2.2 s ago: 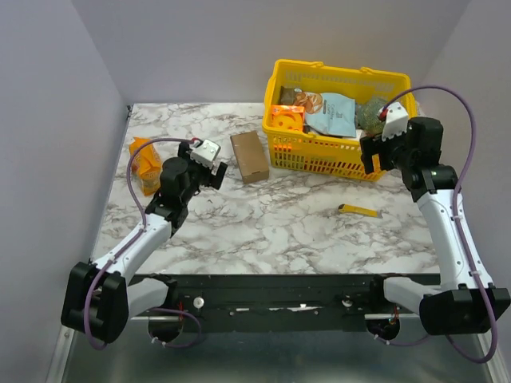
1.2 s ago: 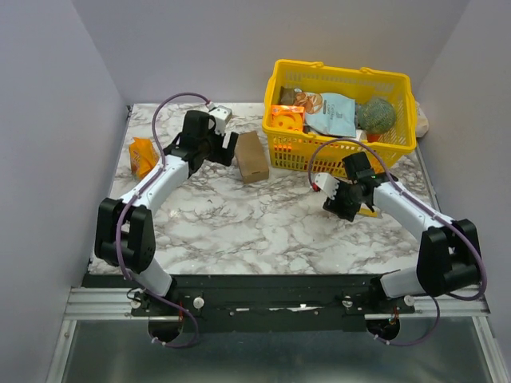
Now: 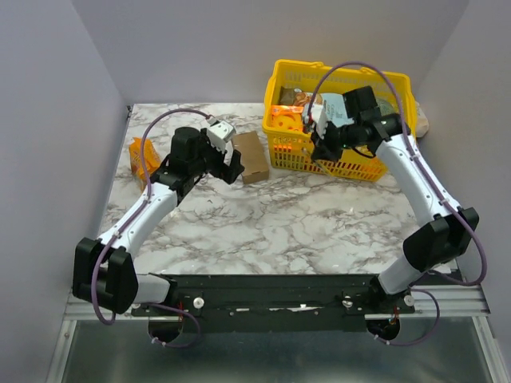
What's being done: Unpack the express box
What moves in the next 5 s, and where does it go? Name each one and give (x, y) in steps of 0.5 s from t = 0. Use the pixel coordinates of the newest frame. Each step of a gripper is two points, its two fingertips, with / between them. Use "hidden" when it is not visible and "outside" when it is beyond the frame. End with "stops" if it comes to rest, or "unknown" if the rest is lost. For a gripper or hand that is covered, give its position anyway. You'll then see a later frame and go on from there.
yellow utility knife: (318, 163) (286, 128) (282, 120) (278, 125) (273, 137) (267, 149) (268, 150) (270, 146) (272, 142) stops
robot's left gripper: (224, 153)/(244, 168) (258, 127)/(269, 144) (275, 126)/(281, 145) (289, 131)/(289, 133) (278, 146)/(278, 147) (265, 163)/(265, 165) (265, 163)/(265, 164) (266, 160)/(267, 161) (261, 150)/(263, 155) (268, 144)/(269, 149) (266, 148)/(268, 153)
robot's right gripper: (312, 156)/(312, 156) (288, 116)/(288, 116) (285, 108)/(285, 108) (282, 108)/(282, 108) (292, 115)/(295, 102) (284, 150)/(285, 134) (278, 151)/(278, 139) (276, 143)/(276, 143) (284, 132)/(284, 132) (282, 129)/(282, 129) (284, 128)/(284, 128)

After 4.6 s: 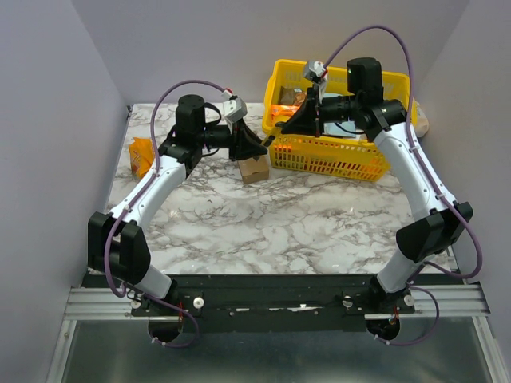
yellow utility knife: (271, 138) (271, 138) (272, 139) (277, 138) (281, 135) (284, 131) (286, 128) (286, 128) (292, 120) (300, 111) (309, 124)
robot's left gripper: (267, 145)/(268, 150) (267, 149)/(267, 152) (267, 151)/(267, 151) (268, 152)/(268, 152) (274, 149)/(274, 149) (279, 144)/(279, 144) (280, 144)/(280, 144) (280, 143)/(280, 143) (266, 130)/(269, 139) (238, 115)/(248, 120) (244, 121)/(258, 127)
robot's right gripper: (283, 129)/(283, 129) (284, 128)/(284, 128) (283, 132)/(284, 125) (288, 142)/(288, 126) (282, 147)/(281, 132) (281, 145)/(281, 132) (279, 145)/(279, 135) (278, 140)/(278, 135) (284, 122)/(285, 120) (301, 106)/(303, 104) (309, 120)/(311, 118)

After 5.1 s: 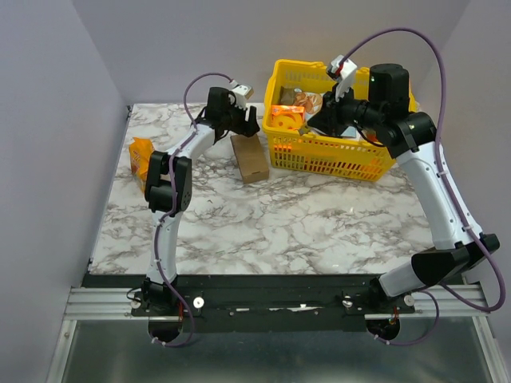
brown cardboard box: (250, 156) (251, 170) (255, 193) (257, 199) (260, 203) (261, 205) stops
yellow utility knife: (310, 125) (309, 126) (308, 129) (303, 135) (306, 145) (291, 158) (275, 175) (259, 181) (255, 185) (250, 189) (250, 190)
robot's left gripper: (244, 123)/(258, 128) (241, 137)/(251, 140) (236, 173)/(244, 174) (225, 168)/(234, 171) (234, 188)/(241, 190) (229, 189)/(236, 191) (242, 191)/(247, 192) (243, 189)/(248, 190) (252, 168)/(252, 168) (264, 189)/(264, 189) (265, 193)/(265, 193)
robot's right gripper: (309, 120)/(311, 118) (309, 121)/(311, 119) (306, 123)/(308, 121) (300, 136)/(302, 133) (304, 142)/(306, 140) (287, 165)/(288, 162) (271, 182)/(272, 179) (250, 187)/(251, 185) (250, 186)/(251, 183) (242, 191)/(243, 188) (243, 193)/(244, 191)

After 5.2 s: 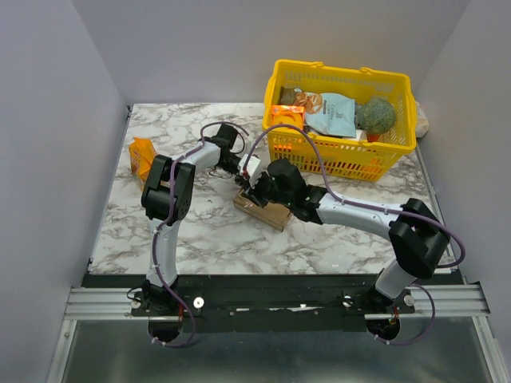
robot's left gripper: (265, 193)/(265, 193) (265, 193)/(265, 193) (265, 193)/(265, 193) (265, 193)/(265, 193) (265, 193)/(265, 193) (265, 193)/(265, 193) (265, 193)/(265, 193) (264, 192)/(264, 192) (260, 199)/(260, 199) (260, 205)/(260, 205) (260, 206)/(260, 206)
robot's right gripper: (241, 193)/(243, 190) (238, 190)/(240, 188) (235, 190)/(237, 188) (236, 192)/(237, 190) (235, 195)/(237, 192) (235, 196)/(236, 193) (238, 199)/(239, 196) (238, 201)/(239, 198) (237, 203)/(238, 201) (240, 206)/(240, 204) (241, 202)/(241, 200)

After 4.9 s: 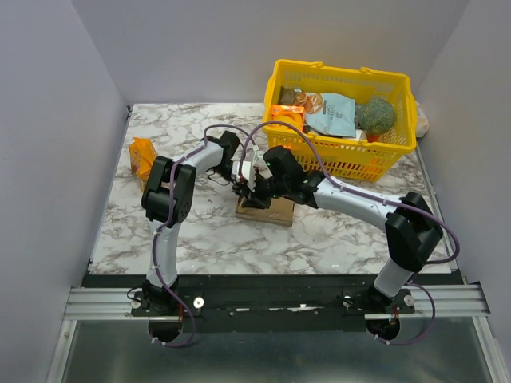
robot's right gripper: (242, 204)/(242, 201) (237, 200)/(238, 197) (237, 200)/(238, 197) (238, 200)/(239, 198) (237, 201)/(238, 199) (238, 202)/(239, 200) (242, 205)/(242, 202) (247, 205)/(247, 203) (250, 203)/(251, 201) stops

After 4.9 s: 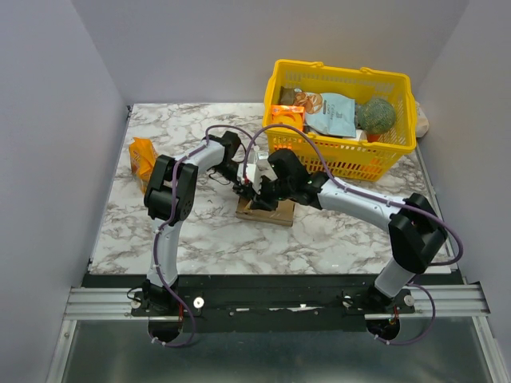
yellow utility knife: (252, 202) (257, 202) (260, 203) (266, 203) (273, 203) (284, 203) (296, 202) (303, 198) (311, 186) (317, 179) (322, 193)
robot's left gripper: (260, 206)/(260, 206) (261, 206)/(261, 206) (261, 206)/(261, 206) (261, 206)/(261, 206) (261, 206)/(261, 206) (261, 206)/(261, 206) (262, 206)/(262, 206) (262, 206)/(262, 206) (262, 206)/(263, 206) (252, 179)/(257, 187) (247, 189)/(255, 209)
robot's right gripper: (252, 205)/(252, 202) (257, 205)/(257, 202) (261, 206)/(261, 204) (267, 207)/(268, 204) (273, 207)/(273, 204) (281, 208)/(281, 205) (293, 208)/(293, 205) (302, 205)/(302, 202) (309, 184)/(310, 181) (315, 178)/(317, 176) (321, 194)/(322, 192)

